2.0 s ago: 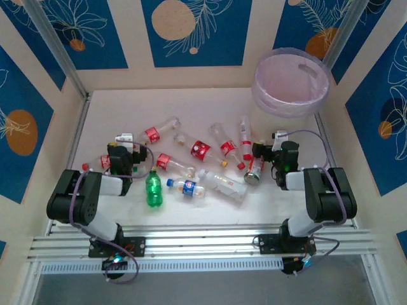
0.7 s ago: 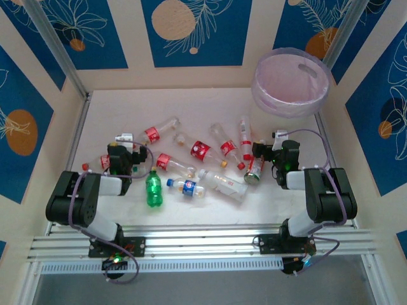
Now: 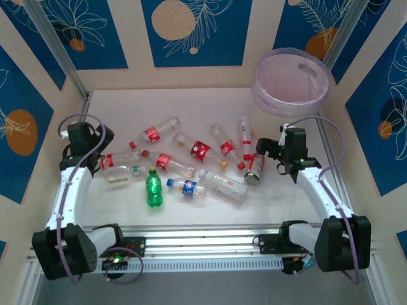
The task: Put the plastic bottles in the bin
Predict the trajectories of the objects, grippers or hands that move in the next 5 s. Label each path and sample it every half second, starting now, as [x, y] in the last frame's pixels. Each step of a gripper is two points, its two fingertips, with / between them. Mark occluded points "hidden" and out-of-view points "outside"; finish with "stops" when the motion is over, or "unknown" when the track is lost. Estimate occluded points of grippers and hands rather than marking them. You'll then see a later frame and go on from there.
clear bottle with green cap: [122, 175] [122, 175] [121, 175] [118, 177] [113, 168] [156, 142] [172, 135] [177, 132] [209, 111] [285, 62] [291, 72]
robot's left gripper: [89, 150]/[105, 133] [105, 179]/[109, 158] [117, 184]/[119, 165] [116, 184]/[117, 170] [110, 171]/[113, 158] [158, 145]/[165, 135] [169, 138]/[175, 129] [169, 138]/[175, 126] [144, 144]/[155, 128] [131, 158]/[145, 143] [129, 162]/[142, 148]
robot's right gripper: [262, 144]/[284, 148] [260, 151]/[282, 156] [257, 149]/[278, 154] [255, 149]/[277, 154] [227, 147]/[247, 145] [184, 153]/[199, 149] [177, 151]/[186, 149] [177, 151]/[183, 149] [208, 121]/[216, 120] [285, 75]/[296, 76] [289, 85]/[298, 87]

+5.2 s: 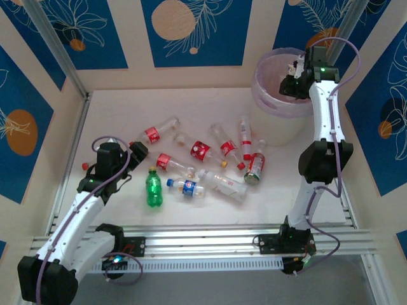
clear bottle with green cap: [294, 76] [286, 88] [284, 91] hidden hidden hidden hidden hidden hidden hidden hidden
clear bottle with red label: [113, 161] [113, 161] [113, 161] [113, 161] [113, 161] [113, 161] [113, 161] [112, 161] [120, 144] [150, 140] [179, 132]
robot's left gripper: [129, 162]/[142, 148] [129, 164]/[142, 149] [127, 165]/[141, 150] [124, 166]/[139, 150] [110, 172]/[124, 153] [102, 170]/[109, 150] [105, 171]/[108, 153] [105, 169]/[106, 156] [112, 145]/[116, 134] [158, 132]/[161, 125] [172, 132]/[175, 125]
robot's right gripper: [284, 91]/[293, 93] [277, 103]/[285, 104] [273, 107]/[285, 109] [272, 105]/[290, 107] [286, 78]/[311, 80] [263, 108]/[285, 111] [259, 128]/[280, 131] [259, 133]/[279, 135] [219, 135]/[237, 130] [181, 147]/[198, 142] [174, 151]/[188, 149]

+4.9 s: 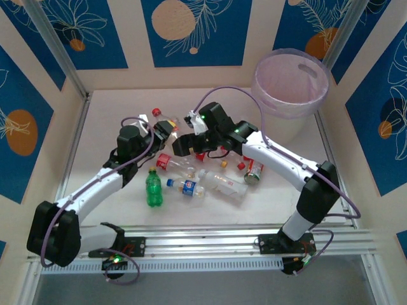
clear bottle with red label: [174, 136] [211, 107] [250, 77] [281, 58] [295, 60] [286, 71] [277, 82] hidden hidden hidden hidden
green bottle with yellow cap: [154, 188] [154, 188] [154, 188] [154, 188] [154, 188] [154, 188] [154, 188] [154, 188] [154, 188] [154, 188] [157, 180]
robot's left gripper: [171, 132]/[174, 125] [172, 133]/[176, 122] [141, 134]/[147, 121] [138, 146]/[146, 132] [137, 148]/[146, 134] [139, 152]/[147, 138] [138, 156]/[146, 142] [135, 160]/[145, 146] [133, 169]/[150, 157] [141, 182]/[160, 176] [143, 200]/[162, 195]
robot's right gripper: [174, 150]/[189, 147] [177, 150]/[187, 149] [205, 120]/[216, 119] [286, 70]/[299, 72] [287, 75]/[298, 77] [278, 86]/[290, 87] [275, 86]/[292, 88] [277, 77]/[297, 79] [269, 80]/[294, 80] [250, 124]/[272, 126] [244, 126]/[266, 129]

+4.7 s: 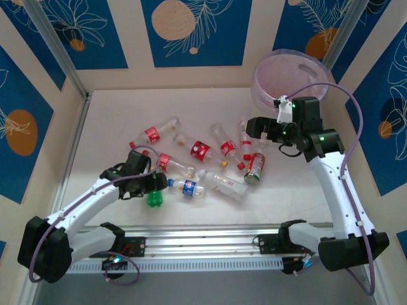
green bottle with yellow cap: [154, 188] [159, 175] [165, 163] [171, 152] [179, 148] [187, 144] [239, 106] [293, 72] [295, 82] [289, 88] hidden
robot's left gripper: [144, 189]/[163, 184] [144, 201]/[160, 196] [146, 190]/[159, 187] [170, 164]/[180, 164] [181, 161]/[190, 163] [176, 159]/[193, 163] [166, 161]/[184, 162] [159, 167]/[177, 163] stops
robot's right gripper: [249, 127]/[271, 130] [242, 129]/[263, 132] [220, 139]/[239, 139] [181, 150]/[198, 149] [176, 146]/[188, 147] [178, 144]/[188, 145] [226, 87]/[239, 86] [289, 63]/[304, 66] [289, 78]/[303, 81] [281, 90]/[294, 92] [276, 94]/[295, 97]

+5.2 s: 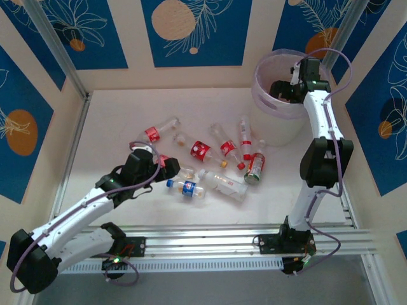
clear bottle with red label: [156, 132] [156, 132] [156, 132] [156, 132] [157, 132] [158, 133] [155, 130] [166, 109] [188, 124] [202, 132] [211, 115]
robot's left gripper: [157, 171]/[176, 165] [152, 171]/[174, 166] [152, 162]/[174, 158] [137, 134]/[159, 135] [141, 128]/[160, 135] [143, 137]/[159, 144] [140, 135]/[152, 140] [151, 117]/[163, 121] [187, 140]/[197, 144] [192, 143]/[202, 146] [177, 140]/[197, 144]
robot's right gripper: [276, 93]/[296, 97] [284, 77]/[308, 81] [277, 73]/[302, 75] [248, 108]/[269, 104] [265, 121]/[286, 122] [266, 127]/[287, 129] [265, 129]/[286, 132] [229, 128]/[247, 125] [204, 119]/[218, 119] [202, 116]/[210, 117] [208, 100]/[217, 100]

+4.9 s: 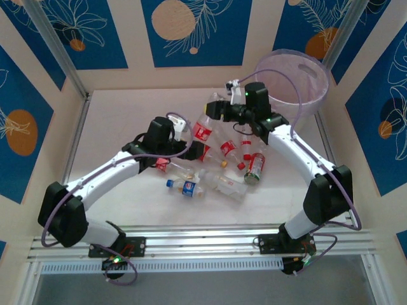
clear bottle with red label: [205, 124] [235, 79] [295, 52] [295, 69] [289, 82] [283, 88] [283, 90] [287, 101] [289, 104] [289, 104] hidden
robot's left gripper: [183, 142]/[202, 147] [151, 146]/[172, 144] [146, 152]/[167, 148] [144, 154]/[165, 148] [143, 164]/[164, 157] [145, 167]/[165, 161] [145, 167]/[165, 161] [146, 170]/[166, 163] [146, 168]/[166, 161] [138, 166]/[154, 151] [148, 165]/[158, 147]
robot's right gripper: [205, 108]/[214, 108] [232, 69]/[244, 66] [294, 41]/[309, 41] [296, 54]/[311, 54] [285, 73]/[299, 71] [278, 80]/[290, 79] [276, 83]/[287, 82] [271, 85]/[287, 83] [280, 67]/[304, 65] [266, 87]/[290, 85] [252, 102]/[274, 97]

